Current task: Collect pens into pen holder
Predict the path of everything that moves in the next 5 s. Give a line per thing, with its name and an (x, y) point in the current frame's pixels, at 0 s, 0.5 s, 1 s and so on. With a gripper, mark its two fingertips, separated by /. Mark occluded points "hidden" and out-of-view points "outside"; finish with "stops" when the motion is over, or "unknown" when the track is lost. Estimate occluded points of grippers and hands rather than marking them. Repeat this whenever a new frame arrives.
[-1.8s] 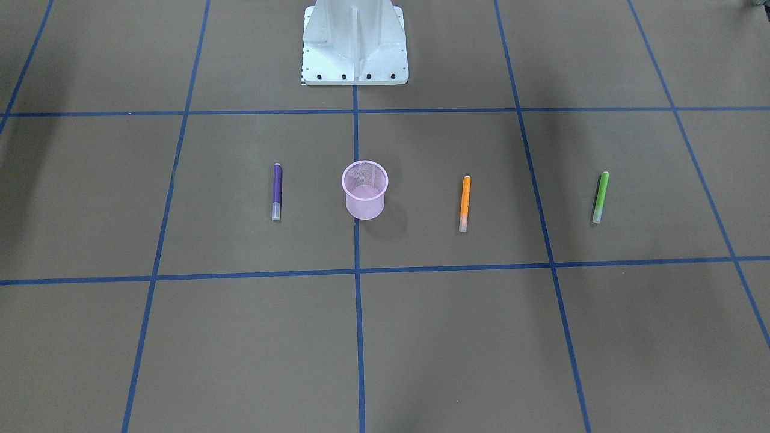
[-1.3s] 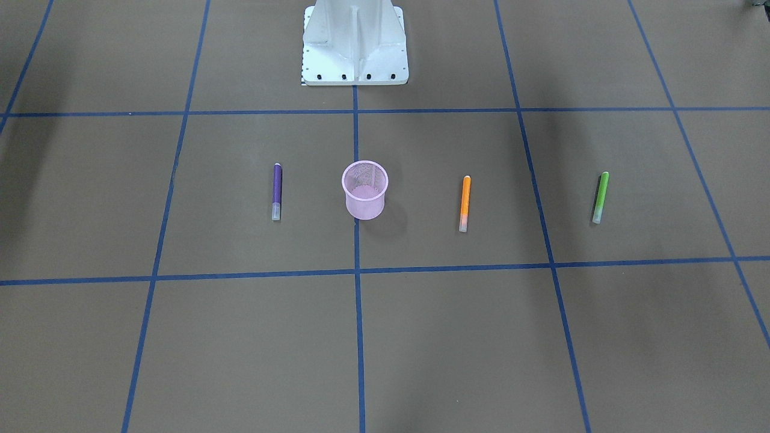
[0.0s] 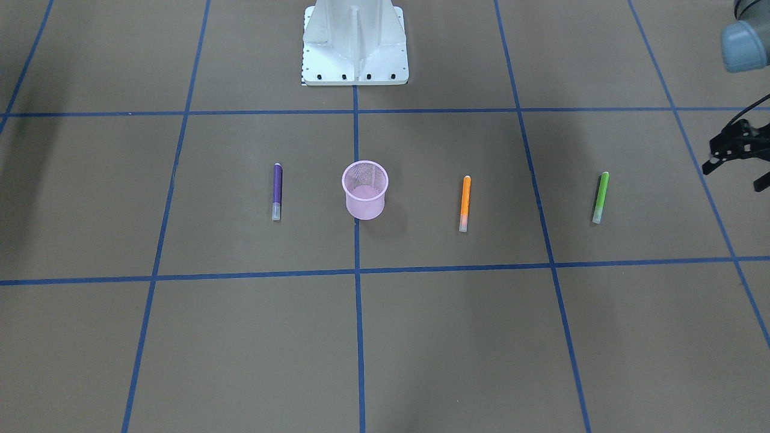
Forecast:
green pen: (600, 197) (600, 197) (600, 197) (600, 197) (600, 197) (600, 197) (600, 197) (599, 196) (597, 195) (586, 187) (544, 194)
robot's left gripper: (751, 190)/(704, 174) (669, 201)/(626, 194) (634, 206)/(593, 200) (620, 211)/(586, 205) (614, 211)/(588, 207) (609, 210)/(585, 206) (608, 211)/(585, 206) (604, 210)/(591, 207) (598, 205)/(591, 203) (589, 200)/(582, 198) (565, 217)/(556, 215)

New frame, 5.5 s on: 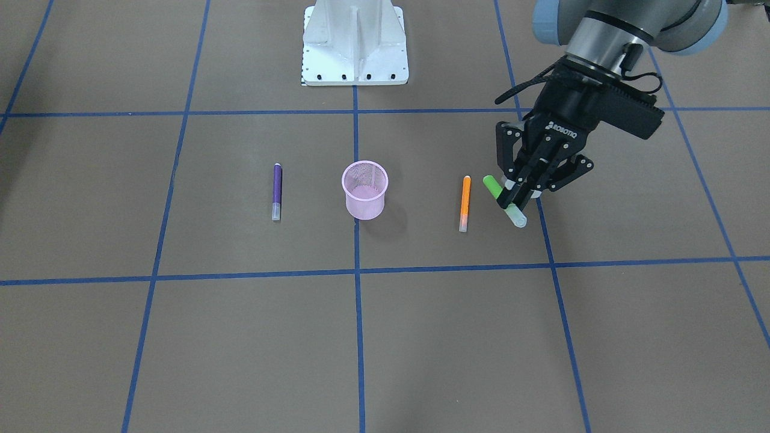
green pen: (505, 201) (486, 200) (466, 200) (456, 200) (457, 201) (457, 201) (425, 185) (391, 170) (381, 176) (370, 182) (362, 187)
robot's left gripper: (513, 210)/(503, 207) (480, 209)/(470, 205) (463, 207)/(453, 203) (462, 208)/(453, 205) (463, 209)/(453, 205) (463, 209)/(454, 205) (457, 205)/(447, 201) (392, 175)/(384, 171) (367, 181)/(359, 177) (363, 187)/(355, 184) (363, 183)/(345, 173)

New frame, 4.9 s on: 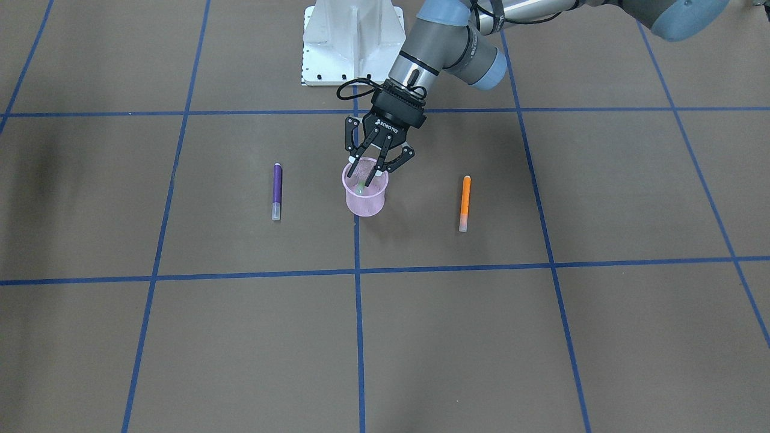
yellow pen: hidden hidden hidden (172, 199) (240, 184) (307, 170) (350, 162) (354, 164) (356, 164) stops
robot's left gripper: (361, 184)/(350, 178) (372, 169)/(331, 144) (422, 193)/(377, 174) (468, 199)/(424, 193) (475, 209)/(433, 204) (472, 210)/(431, 203) (476, 214)/(437, 207) (474, 218)/(443, 212) (468, 219)/(449, 215) (466, 218)/(453, 216) (463, 215)/(455, 214)
robot's right gripper: outside outside (33, 236)/(22, 243) (207, 194)/(198, 200) (302, 166)/(294, 171) (338, 156)/(330, 161) (358, 163)/(351, 168) stops

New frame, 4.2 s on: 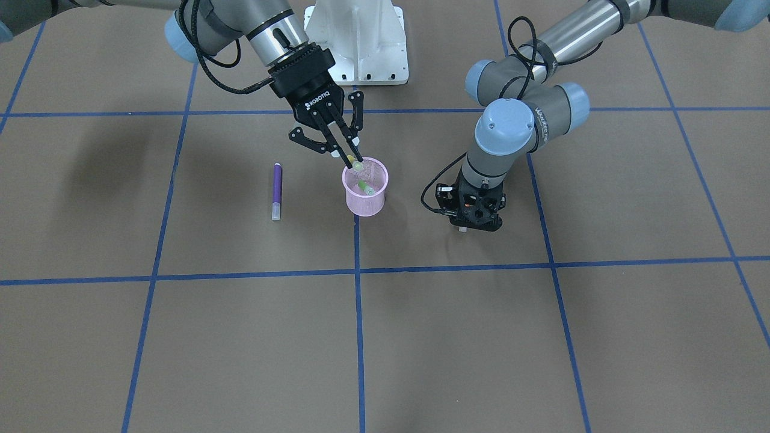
orange pen: (464, 203) (472, 202) (479, 200) (486, 199) (489, 201) (493, 203) (460, 196) (426, 189) (391, 181) (367, 183) (360, 185)
yellow pen: (356, 164) (357, 167) (358, 170) (359, 174) (362, 180) (366, 186) stops
robot's left gripper: (468, 219)/(450, 215) (463, 217)/(456, 216) (468, 213)/(460, 211) (491, 212)/(482, 210) (496, 213)/(486, 211) (496, 214)/(487, 213) (509, 224)/(499, 221) (453, 196)/(444, 191) (394, 188)/(386, 183) (367, 200)/(359, 195) (361, 197)/(353, 193)
robot's right gripper: (361, 162)/(354, 167) (361, 162)/(354, 167) (362, 163)/(355, 168) (364, 171)/(356, 175) (369, 171)/(362, 175) (382, 164)/(357, 177) (369, 152)/(323, 173) (287, 175)/(238, 178) (277, 189)/(230, 188) (281, 190)/(235, 189) (284, 192)/(238, 192)

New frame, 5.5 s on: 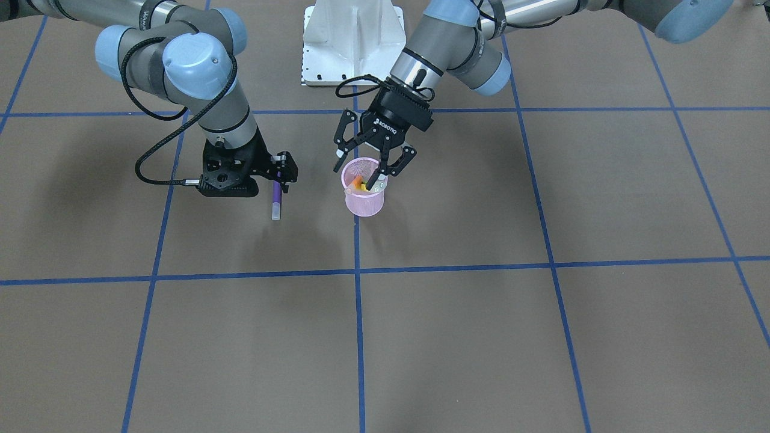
purple pen: (277, 192) (277, 192) (277, 192) (277, 192) (277, 192) (275, 192) (275, 192) (281, 190) (287, 187) (294, 185) (327, 176)
robot's left gripper: (363, 189)/(337, 174) (387, 183)/(341, 156) (456, 207)/(408, 184) (480, 215)/(432, 192) (483, 217)/(434, 195) (484, 218)/(435, 196) (485, 220)/(436, 198) (486, 220)/(437, 199) (490, 222)/(440, 200) (563, 233)/(513, 217) (724, 262)/(663, 243)
robot's right gripper: (286, 191)/(240, 191) (291, 199)/(248, 199) (294, 205)/(253, 206) (290, 207)/(259, 207) (287, 207)/(264, 208) (281, 208)/(268, 209) (281, 208)/(268, 208) (280, 209)/(268, 209) (281, 206)/(273, 206) (300, 198)/(291, 200) (327, 190)/(318, 193)

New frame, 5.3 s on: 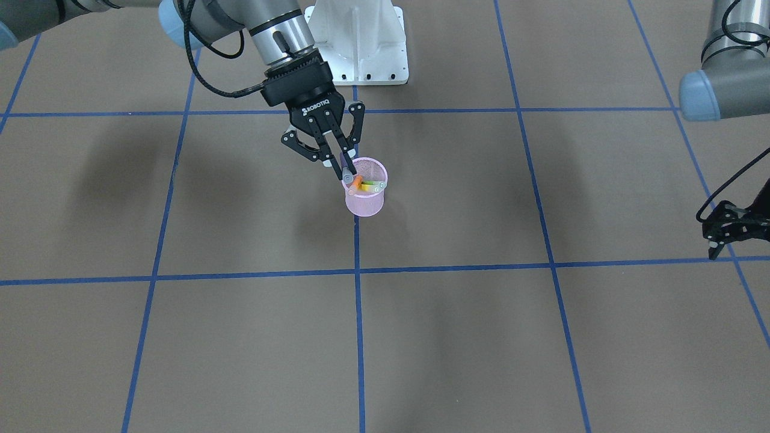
purple pen: (348, 170) (355, 170) (361, 170) (367, 171) (367, 175) (366, 180) stops
robot's left gripper: outside/(713, 257) outside/(746, 258) outside/(750, 257) outside/(751, 258) outside/(751, 258) outside/(751, 258) outside/(751, 258) outside/(752, 257) outside/(753, 257) outside outside
robot's right gripper: (353, 175)/(344, 179) (374, 159)/(365, 163) (377, 170)/(369, 174) (375, 179)/(366, 182) (374, 185)/(366, 188) (387, 176)/(367, 185) (377, 140)/(330, 158) (280, 165)/(225, 168) (184, 213)/(123, 209) (45, 235)/outside outside

